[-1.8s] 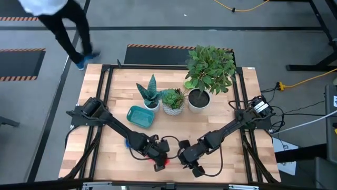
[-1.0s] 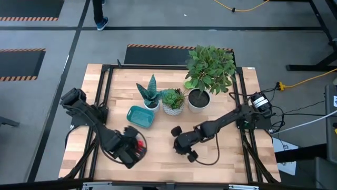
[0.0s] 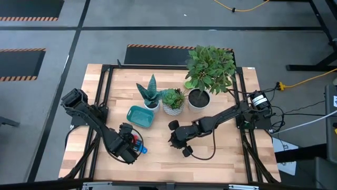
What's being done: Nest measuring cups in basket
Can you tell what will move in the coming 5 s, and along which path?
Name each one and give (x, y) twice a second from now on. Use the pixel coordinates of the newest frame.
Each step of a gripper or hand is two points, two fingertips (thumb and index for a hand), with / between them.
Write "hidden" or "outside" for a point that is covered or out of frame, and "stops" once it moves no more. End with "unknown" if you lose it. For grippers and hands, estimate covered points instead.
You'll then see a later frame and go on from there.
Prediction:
robot's left gripper: (127, 136)/(128, 137) (121, 138)/(123, 139) (113, 138)/(115, 140) (114, 141)/(116, 143) (118, 146)/(120, 148) (132, 149)/(134, 150) (123, 153)/(125, 155) (117, 152)/(119, 153) (123, 153)/(125, 155) (130, 155)/(132, 156) (137, 153)/(139, 155)
robot's right gripper: (171, 145)/(169, 142) (171, 145)/(169, 142) (171, 145)/(169, 142) (171, 145)/(169, 142) (171, 145)/(169, 142) (170, 145)/(169, 142) (163, 148)/(161, 144) (158, 148)/(156, 144) (153, 139)/(152, 135) (148, 141)/(148, 137) (145, 150)/(144, 147)

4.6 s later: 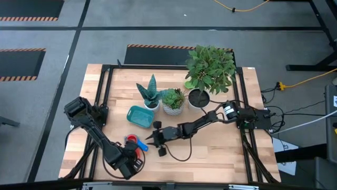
robot's left gripper: (132, 155)/(134, 156) (138, 153)/(140, 154) (135, 156)/(137, 158) (133, 163)/(135, 164) (142, 154)/(143, 156) (146, 148)/(147, 150) (141, 131)/(142, 134) (136, 108)/(137, 111) (139, 102)/(140, 104) (139, 99)/(140, 102) (139, 97)/(140, 100)
robot's right gripper: (147, 144)/(146, 140) (145, 152)/(144, 148) (146, 152)/(145, 148) (165, 150)/(164, 147) (199, 150)/(198, 146) (216, 130)/(217, 126) (222, 96)/(224, 94) (215, 82)/(218, 79) (213, 75)/(216, 73) (207, 72)/(209, 71) (195, 72)/(197, 70)

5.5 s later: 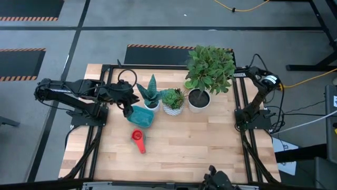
green measuring cup: (194, 84) (194, 84) (194, 84) (194, 84) (195, 84) (196, 84) (197, 84) hidden hidden (233, 98) (223, 112)
human hand: outside outside outside outside outside outside outside outside (62, 20)/(66, 22) (46, 73)/(52, 73) outside
robot's right gripper: (189, 77)/(190, 75) (189, 81)/(191, 78) (189, 83)/(190, 80) (190, 82)/(191, 80) (191, 84)/(192, 81) (191, 84)/(192, 82) (192, 83)/(192, 82) (201, 77)/(201, 77) (215, 79)/(216, 79) (231, 95)/(231, 95) (234, 105)/(234, 105)

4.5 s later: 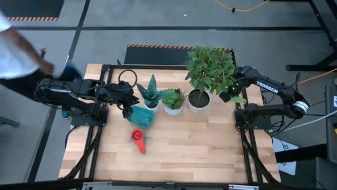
green measuring cup: (233, 98) (223, 112) (213, 125) (203, 139) (185, 138) (166, 138) (152, 135) (144, 137) stops
robot's left gripper: (139, 99)/(140, 102) (139, 99)/(140, 102) (139, 99)/(140, 102) (138, 101)/(139, 103) (129, 109)/(129, 112) (132, 117)/(132, 120) (132, 121)/(132, 123) (131, 121)/(131, 123) (131, 120)/(132, 123) (131, 120)/(132, 123) (126, 133)/(126, 136)
robot's right gripper: (231, 95)/(231, 95) (234, 105)/(234, 105) (228, 121)/(228, 121) (199, 134)/(199, 133) (175, 142)/(175, 141) (162, 133)/(162, 133) (149, 130)/(149, 130) (141, 131)/(141, 131) (141, 131)/(142, 130) (140, 130)/(141, 129) (143, 133)/(144, 131)

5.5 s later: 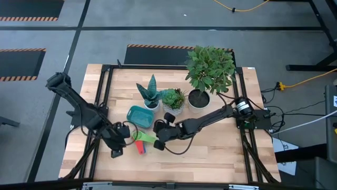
robot's left gripper: (126, 144)/(126, 147) (132, 151)/(132, 153) (136, 147)/(136, 149) (137, 145)/(138, 147) (136, 147)/(137, 149) (137, 146)/(138, 148) (136, 147)/(137, 149) (127, 152)/(127, 154) (120, 160)/(121, 162) (118, 164)/(119, 165) (118, 164)/(119, 166)
robot's right gripper: (154, 130)/(155, 128) (153, 133)/(154, 131) (150, 139)/(151, 137) (147, 143)/(147, 141) (150, 138)/(150, 136) (148, 141)/(148, 139) (146, 142)/(147, 141) (153, 135)/(153, 134) stops

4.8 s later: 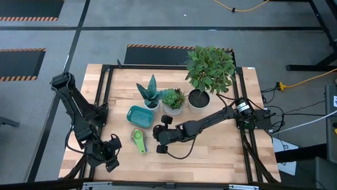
robot's left gripper: (118, 164)/(119, 166) (120, 161)/(122, 165) (121, 161)/(124, 166) (121, 161)/(124, 167) (122, 161)/(127, 167) (134, 156)/(139, 161) (139, 150)/(144, 154) (141, 148)/(146, 151) (144, 145)/(149, 147) (142, 147)/(148, 149) (143, 147)/(148, 149)
robot's right gripper: (154, 134)/(154, 132) (154, 134)/(154, 132) (154, 134)/(154, 132) (154, 134)/(154, 132) (154, 134)/(154, 132) (152, 138)/(153, 136) (151, 139)/(151, 137) (147, 142)/(147, 140) (144, 146)/(144, 144) stops

